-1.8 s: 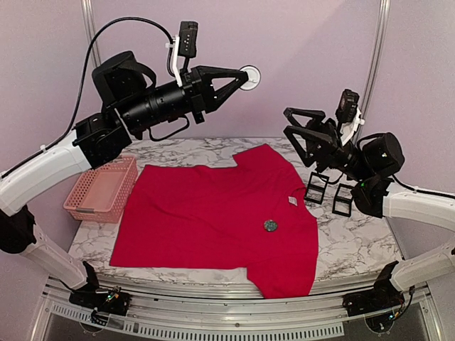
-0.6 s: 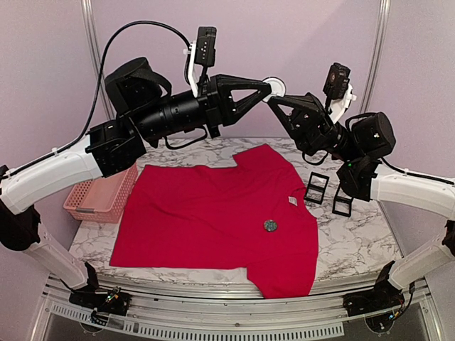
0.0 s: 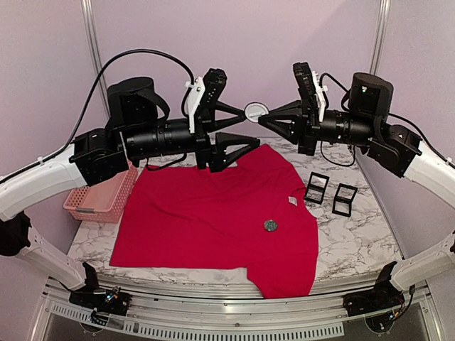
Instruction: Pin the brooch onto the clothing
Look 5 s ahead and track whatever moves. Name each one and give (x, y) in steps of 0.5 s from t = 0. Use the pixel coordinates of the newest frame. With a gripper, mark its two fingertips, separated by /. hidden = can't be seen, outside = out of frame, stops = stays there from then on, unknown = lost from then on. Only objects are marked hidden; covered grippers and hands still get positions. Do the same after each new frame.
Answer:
round white-backed brooch: (256, 112) (251, 158) (250, 178) (253, 173) (258, 157) (263, 141) (264, 138) (263, 137) (260, 133) (258, 132) (258, 137)
robot's left gripper: (247, 117)/(259, 142) (241, 167)/(245, 182) (243, 172)/(245, 180) (248, 174)/(249, 174) (254, 137)/(255, 137) (257, 137)/(257, 137) (257, 136)/(257, 136) (257, 138)/(257, 138) (253, 133)/(253, 134) (252, 136)/(252, 137) (251, 136)/(251, 137)
robot's right gripper: (257, 121)/(258, 121) (256, 177)/(256, 176) (254, 184)/(254, 183) (255, 188)/(255, 175) (272, 168)/(269, 147) (270, 143)/(267, 132) (265, 145)/(262, 134) (261, 141)/(260, 138) (257, 135)/(256, 135) (253, 139)/(251, 129) (251, 143)/(250, 126)

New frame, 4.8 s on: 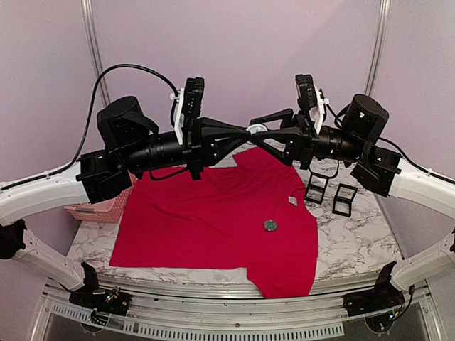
round white-backed brooch: (257, 132) (259, 143) (260, 153) (261, 157) (261, 157) (260, 156) (257, 153) (260, 179) (263, 202) (262, 208) (259, 215)
robot's left gripper: (251, 135)/(251, 136) (253, 141)/(253, 141) (256, 156)/(256, 156) (254, 156)/(255, 157) (255, 157)/(255, 158) (255, 158)/(255, 159) (252, 150)/(257, 168) (226, 168)/(236, 183) (232, 217)/(236, 231) (244, 226)/(246, 236) (244, 230)/(244, 230)
robot's right gripper: (251, 138)/(250, 125) (261, 163)/(257, 137) (275, 161)/(273, 148) (276, 161)/(274, 150) (268, 161)/(267, 156) (269, 158)/(268, 155) (266, 153)/(266, 153) (266, 183)/(266, 183) (264, 200)/(264, 199) (262, 208)/(262, 208) (257, 219)/(257, 219)

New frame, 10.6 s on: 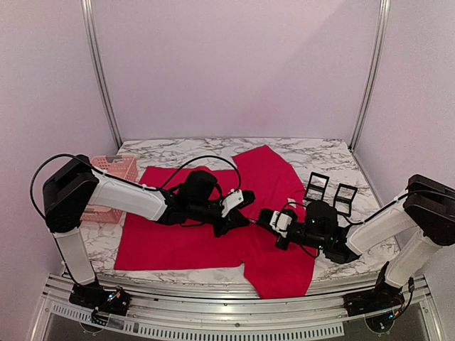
robot's left gripper: (248, 224)/(248, 224) (249, 223)/(249, 223) (249, 218)/(250, 228) (255, 218)/(255, 229) (257, 226)/(256, 236) (258, 227)/(258, 231) (259, 230)/(259, 231) (260, 228)/(260, 229) stops
robot's right gripper: (256, 223)/(256, 223) (257, 223)/(257, 223) (263, 223)/(263, 223) stops

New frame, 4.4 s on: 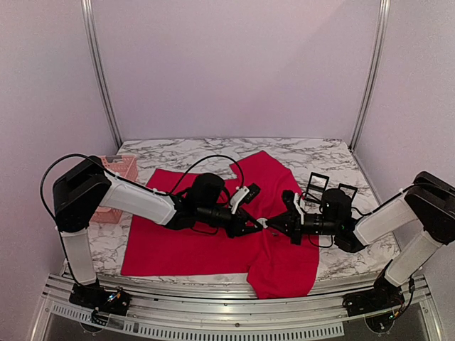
robot's left gripper: (260, 225)/(261, 226) (258, 226)/(261, 228) (255, 227)/(259, 232) (256, 222)/(258, 236) (253, 220)/(253, 227) (255, 224)/(255, 226) stops
robot's right gripper: (266, 223)/(266, 223) (264, 223)/(264, 223) (262, 225)/(262, 225) (266, 220)/(266, 220) (267, 223)/(267, 222) (267, 221)/(267, 221) (267, 221)/(267, 221) (268, 234)/(269, 222) (263, 232)/(264, 222) (262, 228)/(263, 223) (262, 226)/(262, 223)

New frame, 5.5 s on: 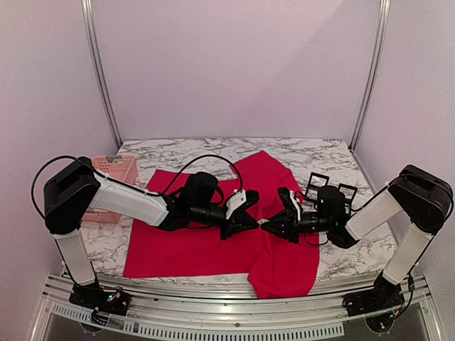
robot's right gripper: (262, 225)/(262, 223) (264, 225)/(264, 223) (267, 224)/(267, 221) (269, 232)/(271, 220) (265, 233)/(267, 221) (265, 230)/(266, 222) (264, 226)/(266, 219) stops

